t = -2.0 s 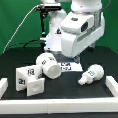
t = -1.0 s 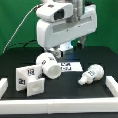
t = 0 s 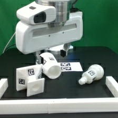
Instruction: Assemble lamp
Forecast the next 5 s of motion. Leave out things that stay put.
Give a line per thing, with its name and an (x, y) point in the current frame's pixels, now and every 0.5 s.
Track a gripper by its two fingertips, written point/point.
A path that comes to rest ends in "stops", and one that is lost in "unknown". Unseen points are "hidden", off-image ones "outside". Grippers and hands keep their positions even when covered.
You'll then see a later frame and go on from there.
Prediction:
gripper: (42, 63)/(61, 56) (39, 66)/(58, 60) (33, 73)/(52, 67) (28, 78)/(49, 72) (25, 81)/(47, 76) (26, 87)/(48, 81) (32, 88)/(53, 80) (21, 85)/(43, 80) (21, 81)/(43, 78) (29, 75)/(50, 73) (24, 77)/(45, 73)

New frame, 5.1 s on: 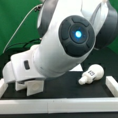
white lamp base: (30, 79) (30, 79) (30, 79) (38, 70) (46, 60) (47, 60) (61, 67) (79, 75) (87, 79) (89, 84) (103, 88)
gripper: (24, 78)/(44, 74) (25, 85)/(45, 81) (26, 90)/(46, 85) (30, 88)/(43, 85) (41, 74)/(55, 71) (45, 65)/(61, 64) (60, 69)/(76, 68) (75, 74)/(92, 74) (85, 75)/(101, 74) (87, 82)/(103, 81) (101, 86)/(117, 84)

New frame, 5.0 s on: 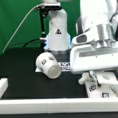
white lamp base: (103, 88) (100, 89) (97, 90) (100, 90) (103, 90) stops
gripper: (101, 86)/(117, 84) (98, 88)/outside (94, 89)/outside (94, 92)/outside (96, 91)/outside (92, 91)/(117, 89) (90, 87)/(116, 85) (93, 73)/outside (98, 65)/outside (99, 65)/outside (101, 68)/(113, 65)

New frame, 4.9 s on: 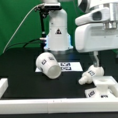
white lamp bulb: (92, 74) (92, 74) (92, 74) (92, 74) (92, 74) (94, 74) (93, 74) (93, 74) (93, 72) (94, 63) (96, 63)
gripper: (100, 67)/(117, 64) (102, 67)/(105, 64) (107, 67)/(100, 64) (109, 69)/(94, 64) (106, 73)/(91, 67) (105, 74)/(91, 68) (100, 80)/(87, 72) (99, 81)/(87, 74) (96, 79)/(89, 75) (89, 66)/(93, 64) (91, 65)/(99, 65)

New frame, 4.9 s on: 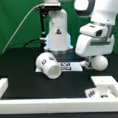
white lamp bulb: (96, 63) (98, 65) (96, 68) (95, 69) (95, 69) (95, 69) stops
gripper: (90, 66)/(96, 65) (92, 66)/(102, 67) (89, 69)/(100, 70) (90, 69)/(100, 71) (87, 69)/(104, 71) (87, 69)/(104, 71) (87, 59)/(105, 59) (85, 57)/(103, 58) (85, 60)/(104, 62) (84, 61)/(103, 63) (85, 64)/(103, 67)

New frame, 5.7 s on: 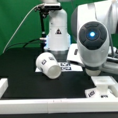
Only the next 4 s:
white lamp bulb: (93, 69) (94, 62) (95, 56) (97, 50) (103, 46) (108, 45) (107, 47) (102, 56) (102, 57)
gripper: (86, 67)/(103, 71) (87, 68)/(101, 71) (86, 52)/(102, 54) (89, 50)/(106, 51) (96, 40)/(117, 38) (96, 45)/(117, 42) (98, 45)/outside (91, 55)/(112, 54) (93, 54)/(114, 53)

